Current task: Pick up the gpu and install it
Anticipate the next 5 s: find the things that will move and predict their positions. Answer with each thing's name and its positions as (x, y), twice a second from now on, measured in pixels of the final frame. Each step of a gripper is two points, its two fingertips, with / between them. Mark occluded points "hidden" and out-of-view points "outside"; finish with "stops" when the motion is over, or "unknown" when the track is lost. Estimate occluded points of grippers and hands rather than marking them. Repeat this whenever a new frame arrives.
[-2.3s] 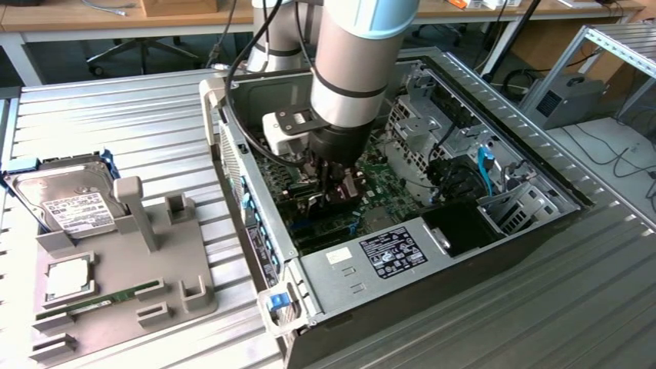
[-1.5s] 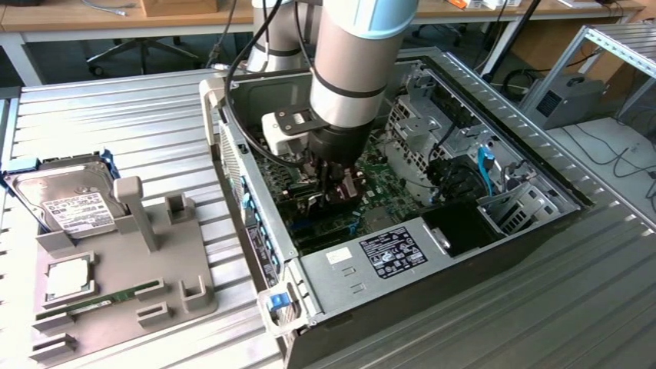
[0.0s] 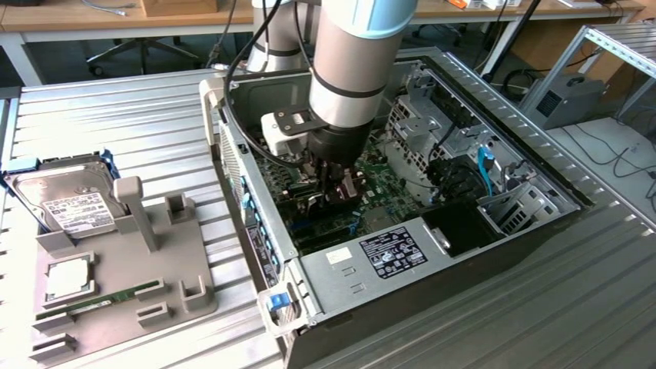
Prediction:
black robot gripper: (325, 203)/(323, 198) (325, 203)/(323, 198) (324, 204)/(322, 199) (324, 204)/(322, 199) (324, 204)/(322, 199) (324, 204)/(322, 199) (324, 205)/(321, 198) (325, 208)/(320, 194) (325, 204)/(320, 190) (325, 199)/(320, 184) (326, 190)/(320, 176)

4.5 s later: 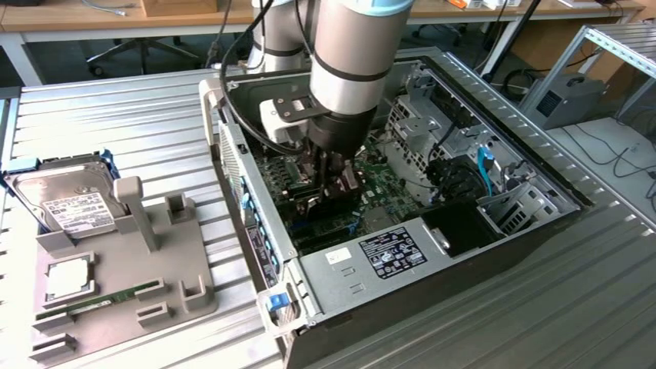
black robot gripper: (325, 199)/(320, 184) (326, 190)/(320, 176) (327, 180)/(322, 166) (327, 180)/(322, 165) (327, 179)/(322, 165) (327, 179)/(322, 166) (326, 176)/(324, 171) (326, 177)/(325, 174) (326, 179)/(325, 176) stops

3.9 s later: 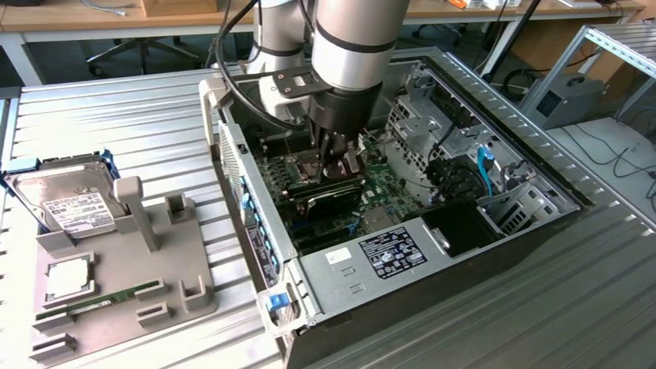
black robot gripper: (326, 178)/(325, 175) (325, 181)/(324, 178) (324, 183)/(323, 180) (322, 185)/(321, 182) (321, 188)/(320, 185) (320, 190)/(319, 187) (320, 192)/(319, 189) stops

